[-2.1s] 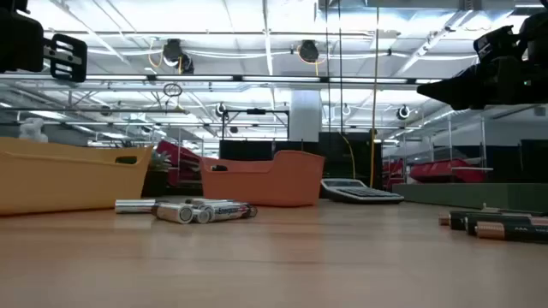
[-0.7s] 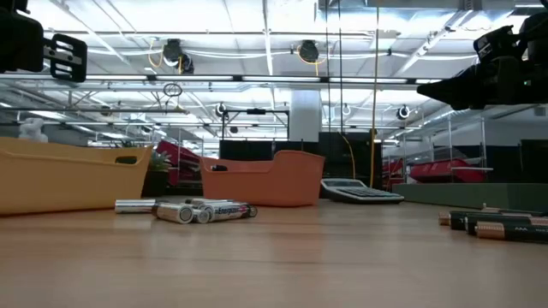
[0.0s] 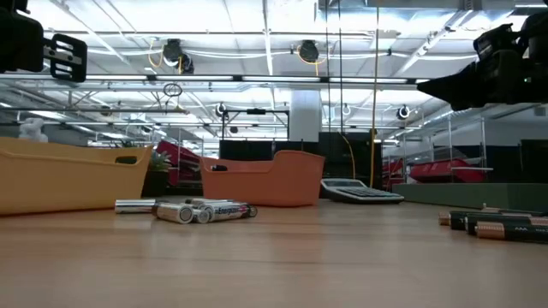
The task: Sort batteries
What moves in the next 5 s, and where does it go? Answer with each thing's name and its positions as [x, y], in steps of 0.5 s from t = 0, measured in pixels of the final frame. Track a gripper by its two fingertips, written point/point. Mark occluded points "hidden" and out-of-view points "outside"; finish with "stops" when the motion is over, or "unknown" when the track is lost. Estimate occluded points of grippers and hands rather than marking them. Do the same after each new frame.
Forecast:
robot's left gripper: [31, 29]/[29, 28] [48, 31]/[46, 30] [86, 16]/[85, 15] [114, 19]/[114, 19] [130, 10]/[130, 9] [161, 1]/outside [177, 13]/[178, 9] [181, 19]/[182, 15] stops
robot's right gripper: [419, 86]/[419, 86] [419, 84]/[419, 84] [418, 87]/[418, 87] [417, 86]/[417, 86] [412, 93]/[412, 93] [365, 94]/[365, 94] [365, 94]/[363, 96] [452, 177]/[407, 181] [483, 207]/[439, 205] [481, 204]/[436, 203] [462, 206]/[420, 203]

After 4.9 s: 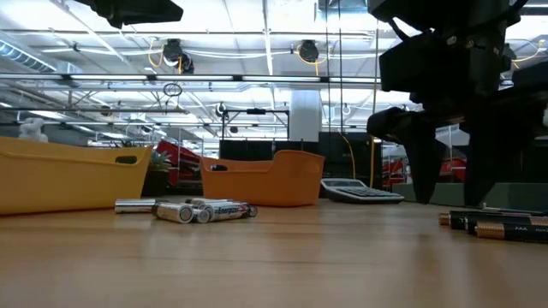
black and copper battery: [461, 219] [461, 219] [455, 218] [440, 217] [360, 171] [285, 120] hidden hidden hidden hidden hidden
black and copper battery: [503, 213] [503, 213] [503, 213] [503, 213] [503, 213] [503, 213] [503, 213] [503, 213] [503, 213] [503, 213] [406, 182]
robot's left gripper: [181, 17]/[183, 13] [181, 18]/[182, 14] [181, 17]/[182, 14] [181, 17]/[182, 14] [181, 17]/[182, 13] [176, 38]/[177, 33] [180, 51]/[180, 46] [204, 56]/[205, 48] [212, 69]/[214, 64] stops
robot's right gripper: [465, 205]/[422, 203] [469, 226]/[427, 221] [465, 230]/[441, 226] [442, 227]/[441, 227] [347, 166]/[347, 166] [275, 111]/[275, 111] [278, 113]/[280, 115] [397, 141]/[375, 144] [535, 191]/[467, 189] [538, 232]/[490, 229] [437, 213]/[432, 213]

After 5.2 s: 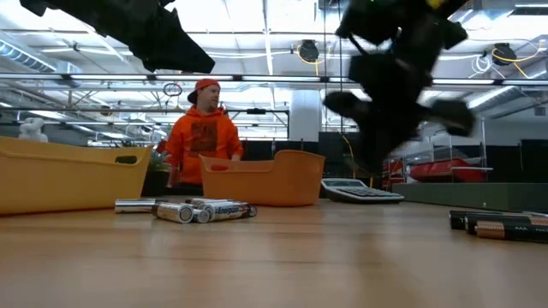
black and copper battery: [538, 216] [538, 216] [538, 216] [538, 216] [538, 216] [538, 216] [525, 216] [445, 186] [314, 131] hidden hidden
robot's left gripper: [212, 70]/[214, 65] [212, 69]/[214, 63] [210, 74]/[212, 69] [213, 76]/[215, 71] [213, 76]/[214, 71] [213, 75]/[214, 71] [213, 76]/[214, 71] [212, 76]/[214, 72] [212, 76]/[214, 71] [203, 87]/[204, 80] [174, 125]/[171, 117]
robot's right gripper: [356, 170]/[354, 169] [289, 116]/[288, 115] [398, 160]/[363, 158] [491, 173]/[446, 172] [537, 188]/[484, 185] outside/[506, 211] [532, 237]/[526, 236] [394, 178]/[394, 178] [284, 117]/[284, 116] [273, 125]/[273, 123] [298, 111]/[292, 112]

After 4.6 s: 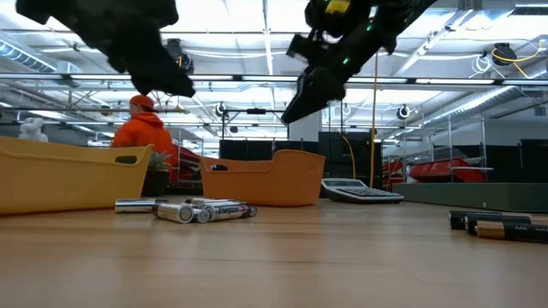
silver AA battery: [173, 212] [173, 212] [173, 212] [173, 212] [162, 213] [127, 216] [83, 220] [38, 224] [23, 226] [30, 226] [69, 160]
slim silver battery: [194, 215] [194, 215] [194, 215] [194, 215] [201, 216] [210, 218] stops
robot's left gripper: [193, 93]/[190, 85] [162, 136]/[157, 130] [145, 176]/[138, 175] [145, 192]/[139, 193] [133, 210]/[130, 211] [145, 192]/[143, 193] [34, 128]/[28, 128] [35, 109]/[5, 103] [48, 144]/outside [51, 222]/outside [58, 195]/[47, 197]
robot's right gripper: [283, 120]/[282, 118] [298, 120]/[294, 120] [294, 127]/[293, 126] [295, 125]/[294, 124] [296, 125]/[294, 124] [296, 124]/[294, 123] [299, 120]/[296, 118] [299, 118]/[296, 117] [301, 123]/[298, 121] stops

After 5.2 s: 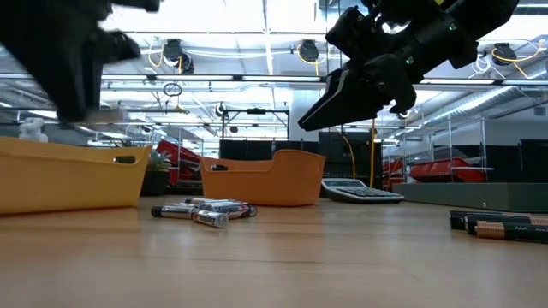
slim silver battery: [174, 212] [174, 212] [174, 212] [174, 212] [170, 210] [160, 206] [150, 202] stops
yellow plastic bin: [67, 175] [67, 175] [67, 175] [67, 175] [67, 175] [67, 175] [67, 175] [67, 175] [55, 175] [47, 175] [47, 175]
robot's left gripper: [92, 116]/[87, 115] [67, 99]/[52, 95] [157, 176]/[137, 179] [175, 202]/[157, 209] [165, 220]/[163, 221] [148, 192]/[148, 192] [161, 129]/[160, 129] [177, 150]/[177, 153] [150, 169]/[147, 171] [156, 168]/[143, 170] [164, 185]/[146, 187]
robot's right gripper: [303, 126]/[300, 124] [304, 127]/[300, 125] [304, 127]/[300, 125] [309, 135]/[305, 133] [308, 134]/[304, 132] [309, 134]/[305, 132] [308, 133]/[304, 131] [307, 131]/[303, 130] [311, 137]/[307, 135] stops

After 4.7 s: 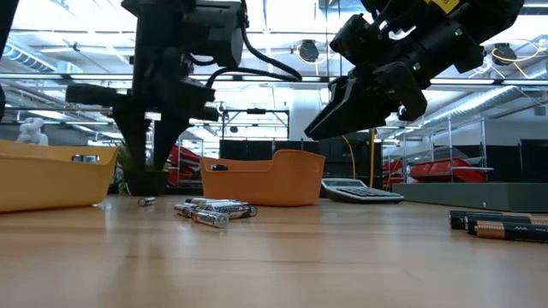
slim silver battery: [146, 202] [146, 202] [146, 202] [135, 188] [93, 132] hidden hidden hidden hidden hidden hidden
robot's left gripper: [156, 172]/[138, 172] [158, 196]/[139, 197] [152, 208]/[135, 209] [142, 200]/[139, 200] [52, 124]/[50, 123] [25, 139]/outside [145, 145]/[132, 149] [196, 135]/[190, 141] [220, 154]/[214, 164] [244, 144]/[240, 152] [249, 145]/[246, 154]
robot's right gripper: [311, 135]/[306, 133] [313, 137]/[308, 135] [314, 137]/[309, 135] [314, 137]/[309, 135] [317, 141]/[312, 139] [325, 139]/[318, 138] [317, 138]/[315, 141] [329, 141]/[328, 142] [385, 159]/[376, 161] [457, 173]/[432, 175] [487, 210]/[455, 205]

